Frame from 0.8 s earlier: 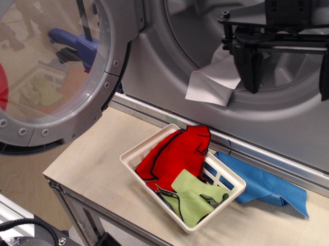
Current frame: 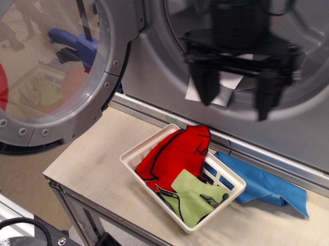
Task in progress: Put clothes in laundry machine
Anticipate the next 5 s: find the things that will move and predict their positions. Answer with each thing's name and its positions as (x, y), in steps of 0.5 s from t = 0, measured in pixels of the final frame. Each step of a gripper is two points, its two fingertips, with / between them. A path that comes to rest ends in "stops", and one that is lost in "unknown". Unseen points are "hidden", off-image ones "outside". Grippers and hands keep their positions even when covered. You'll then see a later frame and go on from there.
light green cloth: (198, 193) (198, 193) (198, 193) (198, 193) (197, 194) (203, 185) (209, 175) (218, 156) (248, 91) (268, 41) (278, 32)
plain red cloth: (177, 159) (177, 159) (177, 159) (177, 160) (177, 162) (179, 160) (180, 158) (188, 147) (221, 93) (243, 52) (251, 43)
red shirt with black trim: (172, 158) (172, 158) (172, 158) (172, 159) (171, 161) (173, 162) (174, 162) (178, 160) (190, 156) (193, 159) (193, 159)
light grey cloth: (226, 71) (226, 71) (226, 71) (226, 71) (226, 71) (226, 71) (226, 71) (226, 71) (226, 71) (226, 71) (235, 68)
black robot gripper: (207, 105)/(262, 120) (181, 129)/(221, 151) (160, 153)/(190, 179) (165, 167)/(194, 191) (171, 181)/(202, 200) (179, 173)/(201, 187) (186, 166)/(199, 174) (198, 150)/(205, 154) (231, 88)/(237, 91) (252, 40)/(258, 42) (256, 31)/(263, 33)

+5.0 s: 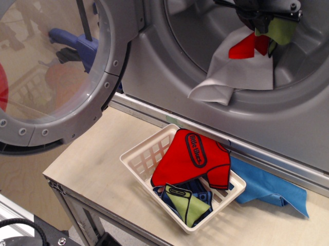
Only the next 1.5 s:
light green cloth: (278, 32) (275, 40) (268, 46) (265, 48)
light grey cloth: (235, 68) (237, 71) (237, 74) (236, 76)
black robot gripper: (256, 31)/(263, 33) (250, 36)/(257, 38) (235, 42)/(256, 51) (223, 51)/(259, 66)

